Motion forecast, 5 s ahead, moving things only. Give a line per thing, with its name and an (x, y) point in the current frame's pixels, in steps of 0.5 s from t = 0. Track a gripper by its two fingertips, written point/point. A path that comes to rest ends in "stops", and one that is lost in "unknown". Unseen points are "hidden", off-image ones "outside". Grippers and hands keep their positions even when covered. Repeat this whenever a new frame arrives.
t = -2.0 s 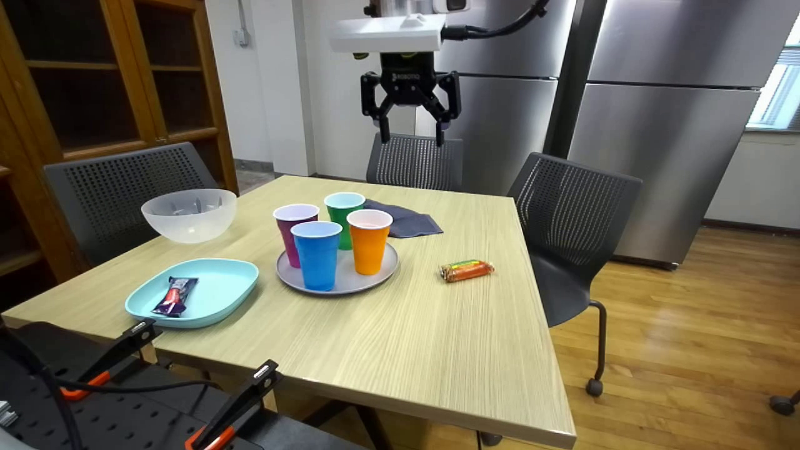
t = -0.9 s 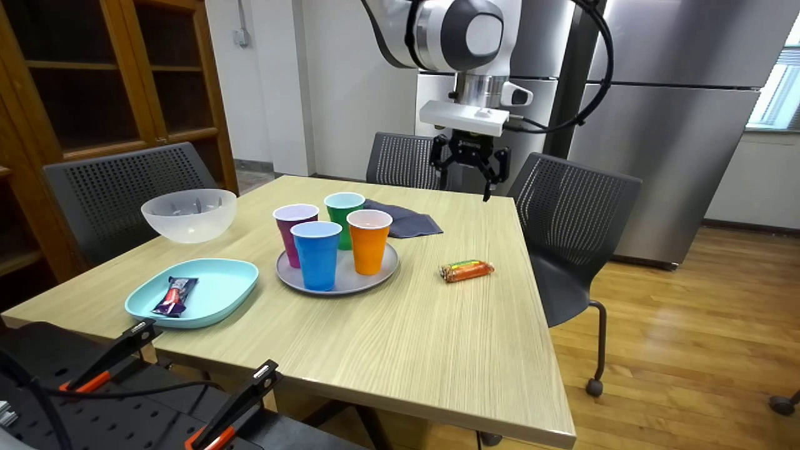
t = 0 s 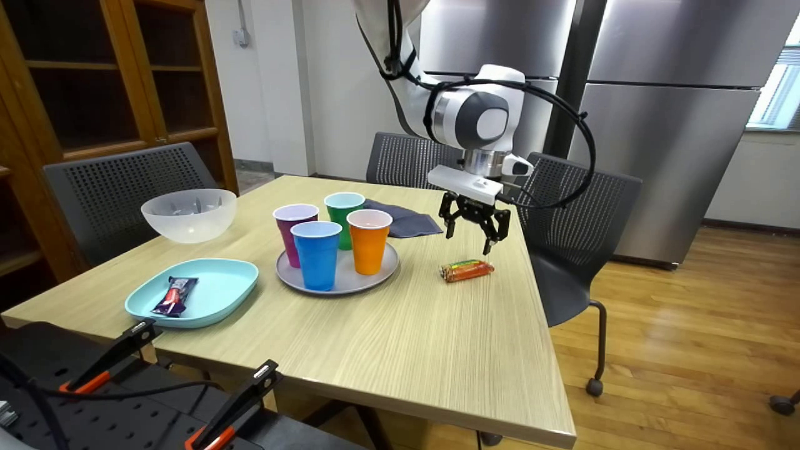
orange and green snack bar: (466, 270) (466, 270) (467, 267) (468, 264) (469, 258) (475, 232) (473, 208) (452, 187) (413, 181) (362, 186) (308, 198)
gripper: (486, 254)/(451, 240) (487, 276)/(452, 261) (485, 279)/(451, 263) (474, 278)/(458, 270) (482, 266)/(466, 259) (488, 243)/(469, 238) (492, 211)/(471, 209) (471, 189)/(449, 189) (429, 182)/(408, 183) (376, 189)/(354, 191) (324, 199)/(301, 201)

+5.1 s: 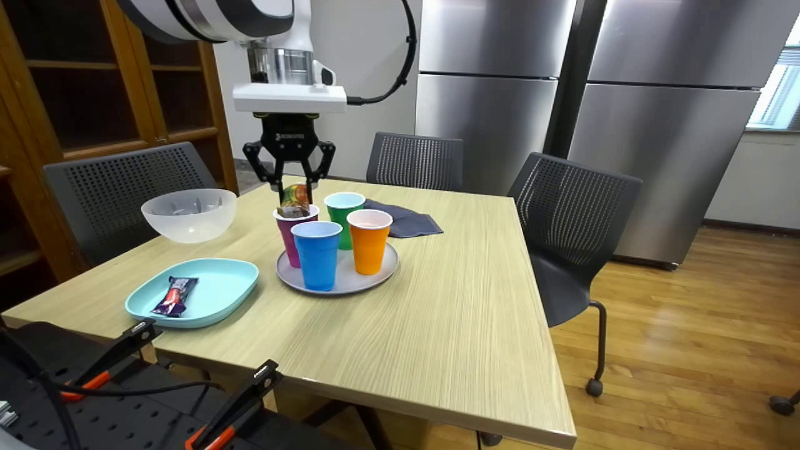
orange and green snack bar: (294, 201) (251, 216) (226, 229) (221, 248) (219, 264) (219, 277) (219, 287) stops
gripper: (310, 202)/(286, 205) (267, 217)/(242, 220) (243, 229)/(216, 231) (236, 246)/(210, 249) (227, 270)/(202, 274) (227, 276)/(203, 281) (236, 273)/(196, 281) (252, 262)/(199, 272) (261, 240)/(207, 253) (274, 201)/(220, 213) (292, 178)/(237, 183)

